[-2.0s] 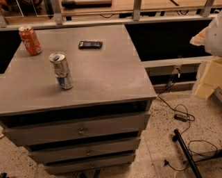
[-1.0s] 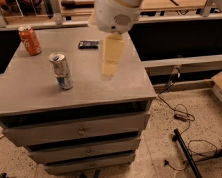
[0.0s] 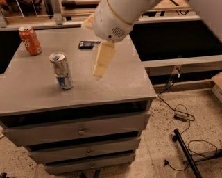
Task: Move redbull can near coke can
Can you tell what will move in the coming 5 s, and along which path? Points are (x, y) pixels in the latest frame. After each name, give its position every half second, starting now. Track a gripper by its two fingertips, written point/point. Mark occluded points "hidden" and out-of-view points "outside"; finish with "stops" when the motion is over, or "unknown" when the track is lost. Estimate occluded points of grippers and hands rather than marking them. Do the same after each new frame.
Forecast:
silver and blue Red Bull can: (61, 71) (61, 71) (61, 71) (61, 71) (61, 71) (61, 71) (61, 71) (60, 67) (58, 55) (56, 43) (52, 36)
robot gripper with yellow fingers: (96, 79)/(82, 26) (82, 77)/(79, 33) (73, 76)/(73, 38) (71, 79)/(70, 41) (67, 82)/(65, 45) (61, 82)/(58, 48) (55, 75)/(57, 54) (52, 69)/(56, 51) (50, 57)/(54, 40) (47, 45)/(52, 28) (44, 37)/(49, 22)

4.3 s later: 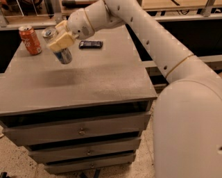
silver and blue Red Bull can: (57, 45) (53, 39) (50, 32) (49, 30) (49, 29) (49, 30) (48, 32) (48, 33) (45, 39) (46, 39) (48, 38)
robot gripper with yellow fingers: (49, 47)/(52, 29) (45, 40)/(50, 24) (42, 32)/(47, 19) (41, 29)/(48, 17) (40, 25)/(48, 17) (40, 27)/(47, 19) (39, 29)/(47, 21) (39, 30)/(46, 22) (35, 33)/(43, 23) (32, 39)/(50, 21) (34, 43)/(55, 22)

